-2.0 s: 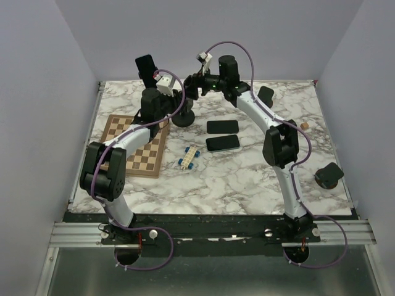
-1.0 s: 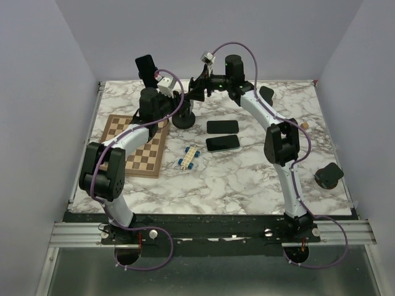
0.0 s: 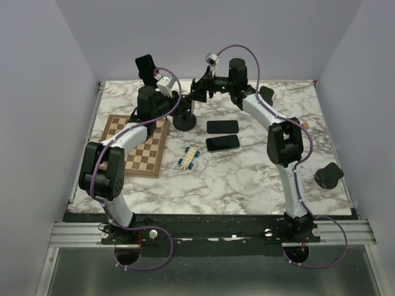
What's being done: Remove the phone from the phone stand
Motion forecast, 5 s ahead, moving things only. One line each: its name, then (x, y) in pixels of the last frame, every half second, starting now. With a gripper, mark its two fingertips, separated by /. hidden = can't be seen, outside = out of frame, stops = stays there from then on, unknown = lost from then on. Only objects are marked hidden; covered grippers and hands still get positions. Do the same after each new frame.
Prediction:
black phone: (192, 99) (187, 102) (193, 101) (217, 110) (242, 135) (240, 149) (234, 159) (230, 164) (230, 162) (228, 159) (228, 158)
robot's left gripper: (185, 103)/(189, 105) (184, 110)/(184, 110) (182, 112)/(182, 112) (166, 105)/(176, 105) (153, 96)/(171, 98) (152, 98)/(170, 99) (154, 98)/(171, 99) (153, 97)/(171, 98) stops
robot's right gripper: (185, 98)/(188, 90) (183, 105)/(181, 99) (183, 97)/(188, 91) (209, 105)/(221, 102) (232, 130)/(248, 133) (241, 147)/(252, 160) (235, 158)/(242, 173) (233, 156)/(237, 172) (234, 155)/(238, 170) (233, 150)/(235, 166) (232, 147)/(235, 164)

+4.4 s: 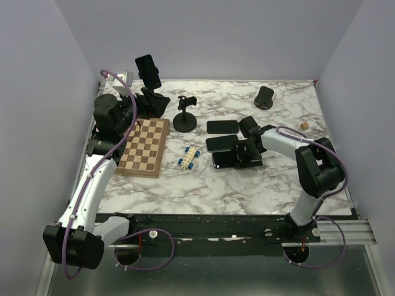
blue-edged phone: (148, 72) (148, 72) (148, 72) (148, 72) (148, 72) (148, 72) (148, 72) (150, 71) (158, 70) (172, 71) (200, 76)
tall black phone stand: (153, 89) (153, 89) (153, 89) (153, 89) (153, 89) (153, 89) (153, 89) (154, 89) (160, 89) (172, 89) (198, 93)
robot's left gripper: (153, 96)/(169, 97) (153, 96)/(169, 97) (153, 97)/(169, 97) (153, 97)/(169, 97) (148, 96)/(167, 96) (134, 99)/(152, 94) (126, 66)/(139, 63) (132, 60)/(139, 57) (143, 58)/(146, 58) (164, 57)/(165, 56) (196, 61)/(196, 61)
robot's right gripper: (233, 152)/(236, 167) (232, 148)/(235, 164) (231, 145)/(234, 164) (233, 144)/(239, 162) (236, 151)/(253, 160) (229, 151)/(244, 150) (225, 152)/(239, 147) (222, 149)/(235, 145) (221, 148)/(234, 144) (221, 148)/(234, 144) (224, 145)/(239, 143)

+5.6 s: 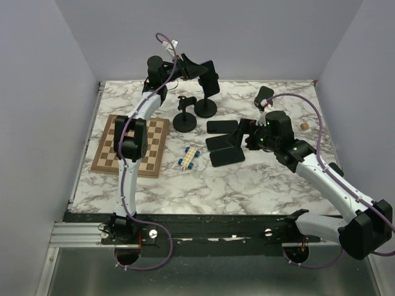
robot's left gripper: (200, 68)/(205, 67) (166, 69)/(176, 64) (160, 105)/(174, 104) (166, 107)/(178, 108) (168, 108)/(179, 108) (168, 108)/(179, 108) (169, 108)/(179, 108) (169, 109)/(180, 109) stops
robot's right gripper: (228, 138)/(245, 140) (228, 128)/(246, 130) (213, 93)/(232, 93) (202, 77)/(221, 74) (194, 73)/(213, 68) (194, 74)/(213, 68) (194, 75)/(211, 68) (193, 75)/(211, 68) (194, 77)/(211, 69) (194, 75)/(209, 69) (197, 73)/(212, 69)

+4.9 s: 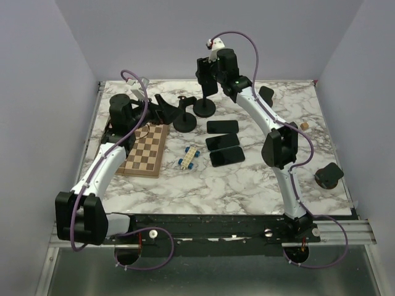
blue-edged phone: (208, 78) (213, 74) (211, 75) (210, 76) (211, 74) (215, 74) (215, 73) (215, 74) (211, 77) (215, 77) (227, 86)
robot's left gripper: (170, 108)/(183, 109) (177, 74)/(188, 77) (189, 75)/(199, 77) (195, 75)/(203, 77) (201, 75)/(206, 76) (205, 75)/(208, 75) (204, 77)/(206, 77) (205, 77)/(207, 77) (197, 75)/(200, 74) (195, 75)/(198, 75) (195, 79)/(201, 79)
robot's right gripper: (195, 74)/(210, 69) (201, 70)/(215, 68) (197, 71)/(211, 71) (198, 71)/(212, 71) (200, 69)/(214, 70) (204, 67)/(220, 66) (201, 70)/(216, 65) (202, 71)/(214, 65) (200, 75)/(209, 69) (203, 72)/(211, 68) (217, 79)/(228, 79)

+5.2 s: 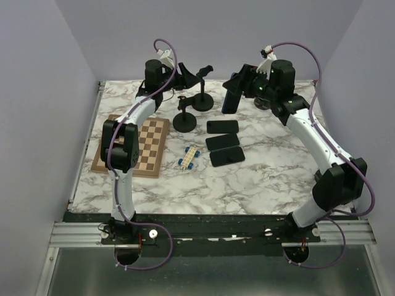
blue-edged phone: (233, 94) (246, 115) (256, 139) (259, 158) (250, 170) (244, 170) (238, 170) (233, 171) (232, 170) stops
robot's left gripper: (191, 80)/(200, 79) (179, 76)/(190, 76) (172, 100)/(185, 101) (159, 98)/(178, 100) (154, 97)/(172, 97) (154, 96)/(171, 96) stops
robot's right gripper: (224, 84)/(237, 86) (239, 103)/(252, 111) (253, 131)/(266, 143) (262, 142)/(272, 158) (253, 158)/(258, 175) (246, 161)/(250, 178) (240, 163)/(244, 180) (234, 161)/(238, 178) stops

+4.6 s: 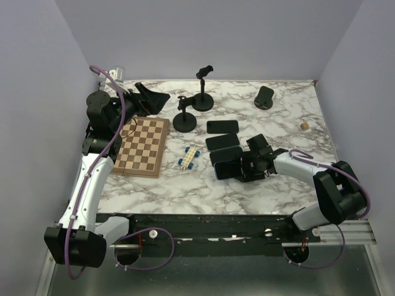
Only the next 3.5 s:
robot's left gripper: (153, 95)/(168, 93) (153, 95)/(169, 94) (153, 95)/(169, 94) (154, 95)/(169, 94) (154, 96)/(169, 94) (148, 98)/(166, 99) (109, 103)/(135, 103) (101, 105)/(127, 102)
robot's right gripper: (233, 160)/(236, 177) (232, 159)/(235, 177) (231, 157)/(234, 177) (233, 158)/(238, 178) (232, 145)/(240, 159) (261, 132)/(276, 142) (300, 130)/(314, 140) (310, 135)/(324, 146)

